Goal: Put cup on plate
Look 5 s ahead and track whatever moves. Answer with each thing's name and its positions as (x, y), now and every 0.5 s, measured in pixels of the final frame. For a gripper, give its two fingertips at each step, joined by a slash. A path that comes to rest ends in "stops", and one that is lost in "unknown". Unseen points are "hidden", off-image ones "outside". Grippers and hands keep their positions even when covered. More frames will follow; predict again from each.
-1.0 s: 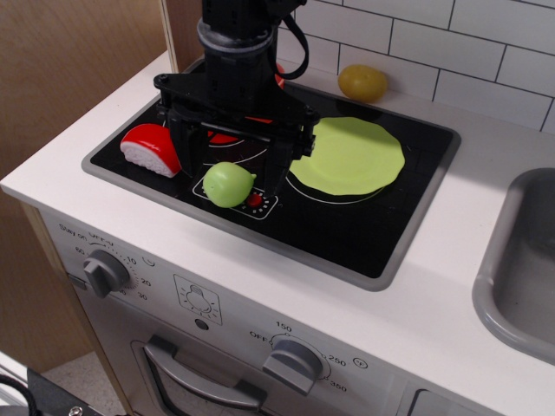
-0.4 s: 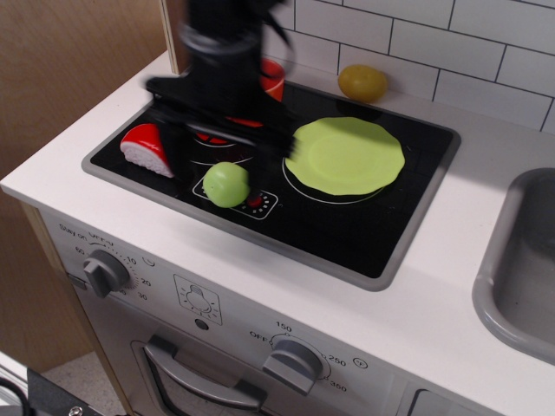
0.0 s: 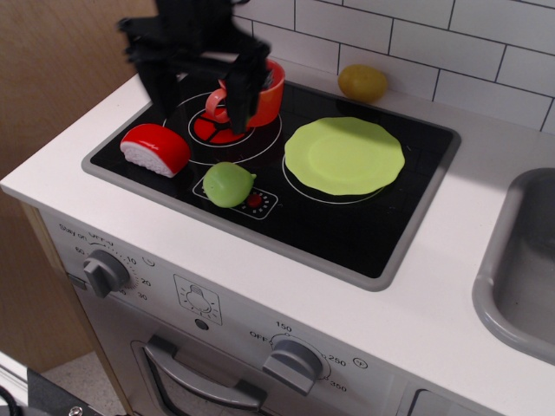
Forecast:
red cup: (251, 93) (251, 93) (251, 93) (250, 93) (250, 92) (255, 75) (275, 68) (319, 120) (331, 129) stops
black robot gripper: (166, 115)/(239, 133) (170, 100)/(231, 120) (168, 92)/(218, 115) (178, 103)/(221, 127) (202, 118)/(220, 127) (208, 106)/(226, 114) (226, 101)/(245, 110) (270, 148)/(289, 158) (280, 149)/(310, 164) (246, 133)/(301, 152) (203, 113)/(269, 131)

